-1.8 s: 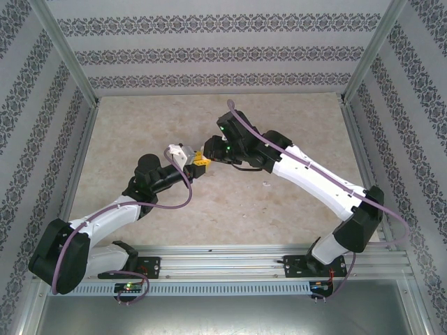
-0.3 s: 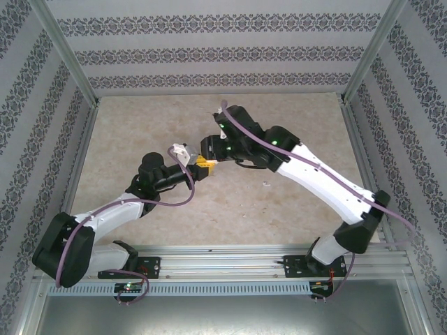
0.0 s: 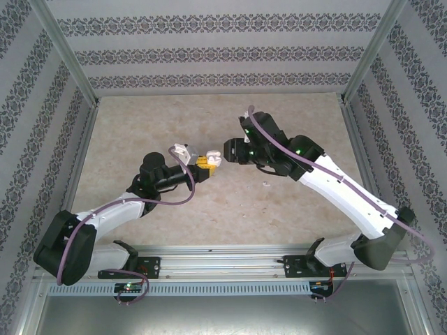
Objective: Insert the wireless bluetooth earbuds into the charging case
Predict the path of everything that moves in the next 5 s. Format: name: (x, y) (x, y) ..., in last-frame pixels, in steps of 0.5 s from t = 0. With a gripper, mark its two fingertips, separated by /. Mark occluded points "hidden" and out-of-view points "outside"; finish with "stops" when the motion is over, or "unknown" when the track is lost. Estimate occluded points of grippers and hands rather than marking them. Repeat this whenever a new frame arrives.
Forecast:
white earbud charging case: (214, 158) (217, 165) (229, 174) (229, 174) (228, 175) (228, 176) (227, 175) (228, 169) (229, 161) (230, 156) (228, 154)
robot's left gripper: (213, 163)/(214, 165) (216, 168)/(217, 171) (228, 178)/(229, 180) (226, 181)/(227, 183) (226, 181)/(227, 183) (226, 180)/(227, 182) (225, 179)/(227, 182) (226, 174)/(227, 177) (228, 166)/(229, 169) (228, 160)/(230, 163) (228, 157)/(230, 160)
robot's right gripper: (227, 149)/(240, 149) (252, 184)/(264, 184) (258, 191)/(269, 191) (257, 183)/(268, 182) (259, 183)/(268, 182) (259, 184)/(267, 183) (262, 185)/(267, 184) (254, 165)/(258, 166) (247, 154)/(250, 155) (234, 148)/(236, 150) (230, 148)/(232, 150)

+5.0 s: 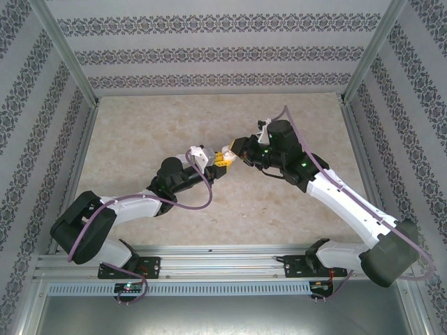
robot's left gripper: (228, 157)/(230, 160) (228, 157)/(230, 160) (228, 157)/(230, 160) (228, 157)/(230, 159) (229, 156)/(230, 159) (229, 156)/(230, 159) (228, 154)/(230, 157) (229, 156)/(231, 158) (234, 164)/(235, 167) (231, 161)/(233, 163) (222, 156)/(224, 158)
robot's right gripper: (230, 148)/(232, 150) (230, 147)/(232, 149) (233, 147)/(235, 149) (234, 146)/(235, 149) (234, 147)/(236, 151) (236, 147)/(239, 153) (239, 149)/(243, 155) (239, 142)/(245, 147) (231, 145)/(236, 150) (233, 149)/(238, 153) (242, 152)/(248, 156)

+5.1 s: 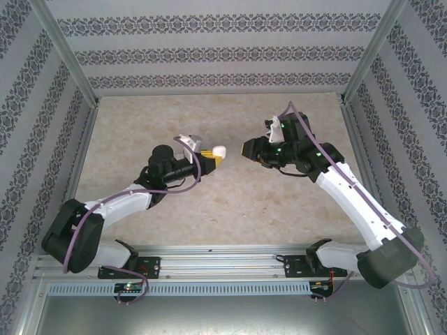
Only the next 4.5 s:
robot's left gripper: (217, 155)/(219, 157) (197, 152)/(200, 153) (208, 156)/(210, 156) (215, 158)/(217, 159) (210, 157)/(217, 158) (196, 140)/(209, 144) (144, 134)/(168, 137) (134, 157)/(159, 159) (133, 162)/(157, 164) (137, 159)/(160, 162)
robot's right gripper: (241, 152)/(248, 156) (225, 148)/(233, 151) (230, 155)/(240, 157) (240, 156)/(251, 158) (262, 151)/(276, 153) (305, 153)/(324, 163) (310, 153)/(334, 164) (299, 157)/(323, 161) (295, 151)/(320, 153) (292, 152)/(315, 154)

